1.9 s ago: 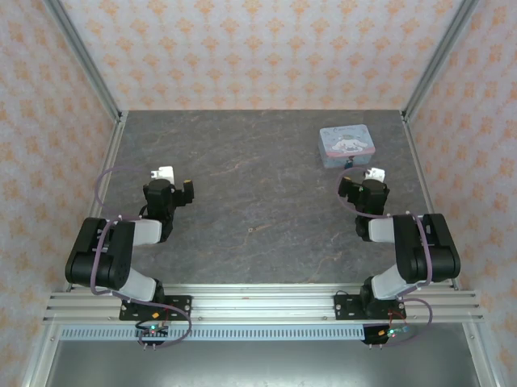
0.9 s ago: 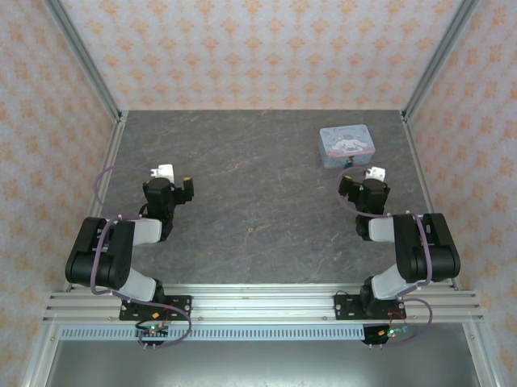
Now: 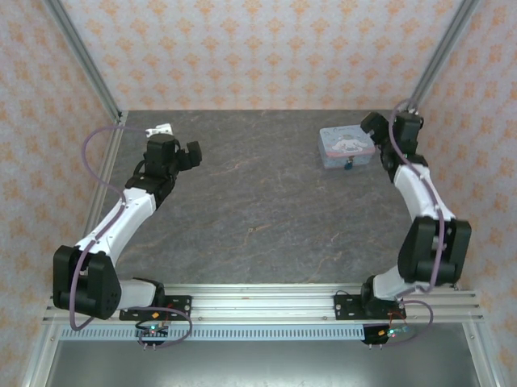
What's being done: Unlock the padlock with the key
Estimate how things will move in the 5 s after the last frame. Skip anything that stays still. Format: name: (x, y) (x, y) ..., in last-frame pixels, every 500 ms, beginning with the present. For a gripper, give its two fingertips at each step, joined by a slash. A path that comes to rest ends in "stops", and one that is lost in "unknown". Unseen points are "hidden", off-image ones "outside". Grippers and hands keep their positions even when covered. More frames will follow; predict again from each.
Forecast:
light blue tin box: (347, 147) (347, 147) (335, 148) (295, 158) (272, 163) (269, 164) (266, 168) (263, 176) stops
small blue padlock: (349, 164) (349, 164) (338, 167) (295, 179) (270, 183) (266, 184) (265, 187) (263, 197) stops
robot's left gripper: (162, 152)/(191, 146) (182, 154)/(210, 147) (188, 156)/(216, 150) (192, 157)/(219, 150) (209, 163)/(234, 155) (236, 156)/(258, 147) (242, 160)/(264, 153) (237, 174)/(261, 167) (237, 174)/(260, 167) (230, 170)/(253, 161) (203, 153)/(227, 142)
robot's right gripper: (371, 121)/(391, 140) (369, 115)/(380, 132) (353, 125)/(363, 137) (312, 145)/(323, 154) (289, 151)/(302, 162) (291, 144)/(300, 152) (284, 152)/(292, 160) (279, 161)/(288, 169) (278, 162)/(288, 172) (282, 157)/(300, 173) (325, 141)/(338, 162)

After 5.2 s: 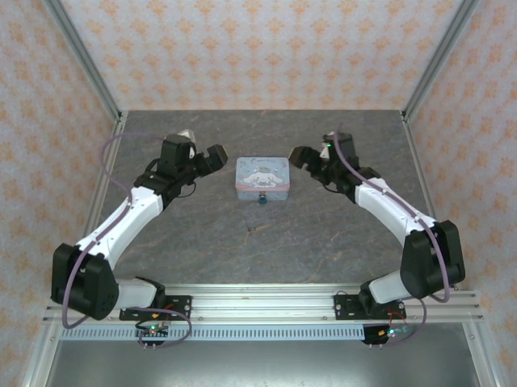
robot's left gripper: (197, 164)/(222, 153) (175, 182)/(199, 167) (168, 183)/(189, 165) (169, 184)/(191, 166) (170, 184)/(192, 166) (171, 185)/(192, 167) (172, 185)/(193, 167) (172, 185)/(193, 167) (172, 185)/(193, 167) (174, 185)/(194, 167) (182, 193)/(201, 174)
robot's right gripper: (294, 157)/(311, 167) (248, 222)/(262, 216) (246, 227)/(257, 218) (248, 236)/(256, 227) (250, 232)/(258, 224) (247, 228)/(255, 219) (247, 230)/(255, 221) (248, 230)/(256, 223) (251, 230)/(257, 224) (255, 226)/(255, 226) (260, 227)/(260, 227)

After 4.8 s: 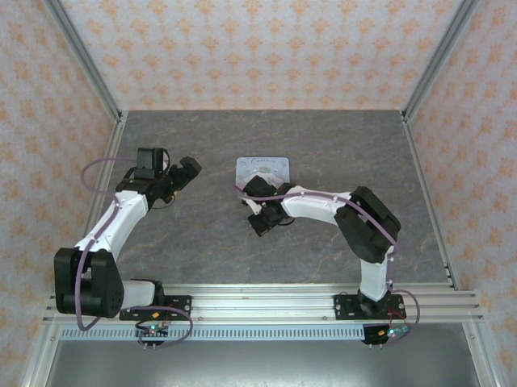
small metal key: hidden hidden hidden hidden hidden (249, 202) (249, 201) (249, 200) (252, 191) (256, 176) (260, 169)
robot's left gripper: (178, 188)/(197, 169) (195, 196)/(214, 179) (206, 202)/(224, 187) (229, 202)/(238, 195) (245, 198)/(251, 194) (247, 197)/(250, 194) (248, 196)/(249, 195) (249, 195)/(249, 195) (249, 189)/(249, 189) (254, 170)/(254, 170) (257, 154)/(257, 153)
robot's right gripper: (259, 226)/(259, 226) (259, 228)/(259, 228) (256, 224)/(256, 224) (256, 211)/(256, 211) (254, 206)/(254, 206) (253, 205)/(253, 205) (253, 205)/(253, 205) (253, 204)/(253, 204) (273, 183)/(282, 187) (269, 162)/(274, 168) (266, 156)/(268, 163)

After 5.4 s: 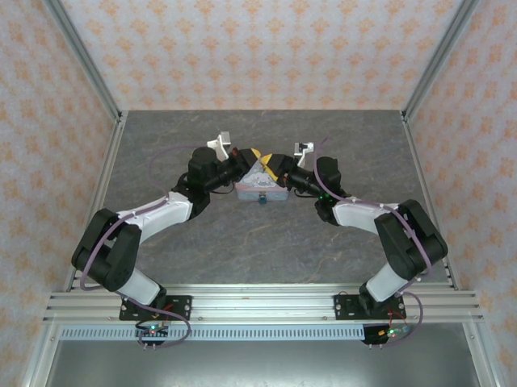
robot's left gripper: (259, 154)/(259, 154) (262, 153)/(262, 153) (262, 155)/(262, 155) (263, 156)/(263, 156) (263, 157)/(263, 156) (262, 158)/(262, 158) (262, 159)/(262, 159) (242, 173)/(259, 163) (247, 209)/(267, 207) (254, 206)/(271, 207) (258, 198)/(272, 200)
robot's right gripper: (263, 160)/(264, 165) (261, 163)/(263, 167) (270, 159)/(272, 164) (263, 162)/(265, 165) (263, 163)/(264, 166) (265, 164)/(265, 165) (266, 167)/(266, 167) (280, 170)/(280, 170) (274, 157)/(274, 157) (273, 161)/(273, 161) (273, 162)/(273, 162)

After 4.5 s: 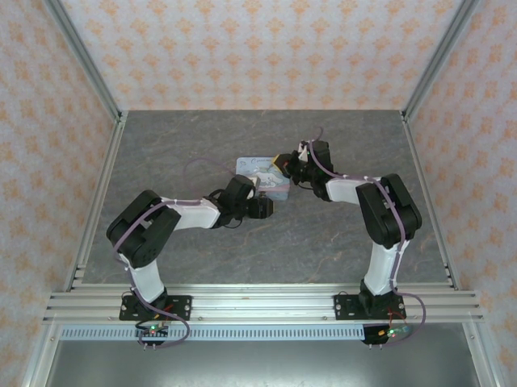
small metal key: (271, 165) (270, 165) (270, 165) (270, 164) (270, 164) (270, 164) (270, 164) (270, 164) (272, 160) (282, 177) (289, 204)
robot's left gripper: (254, 205)/(271, 206) (258, 198)/(272, 199) (265, 195)/(279, 195) (268, 194)/(280, 192) (269, 195)/(278, 191) (271, 193)/(277, 188) (272, 195)/(278, 191) (272, 194)/(276, 191) (272, 194)/(273, 193) (271, 198)/(272, 197) (268, 197)/(269, 196)
robot's right gripper: (273, 161)/(273, 161) (273, 162)/(273, 162) (274, 164)/(274, 164) (274, 164)/(274, 164) (274, 164)/(274, 164) (274, 164)/(274, 164) (274, 164)/(274, 164) (274, 164)/(274, 164) (275, 162)/(275, 162) (286, 167)/(286, 167) (296, 208)/(296, 208)

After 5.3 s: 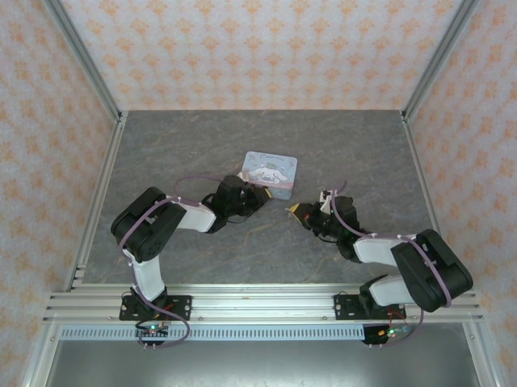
small blue padlock: (266, 191) (269, 181) (269, 181) (269, 181) (269, 181) (269, 181) (269, 181) (269, 179) stops
small metal key: (288, 210) (285, 202) (282, 191) (280, 191) (278, 190) (276, 189) (276, 189) (276, 188) stops
robot's left gripper: (269, 197)/(270, 196) (272, 187)/(273, 186) (272, 187)/(273, 186) (272, 187)/(273, 186) (273, 187)/(273, 186) (273, 187)/(273, 186) (273, 187)/(273, 186) (273, 185)/(274, 183) stops
robot's right gripper: (293, 209)/(293, 209) (290, 203)/(290, 203) (287, 192)/(287, 192) (284, 191)/(284, 191) (283, 190)/(283, 190) (282, 189)/(282, 189) (282, 189)/(282, 189) (281, 188)/(281, 188) stops

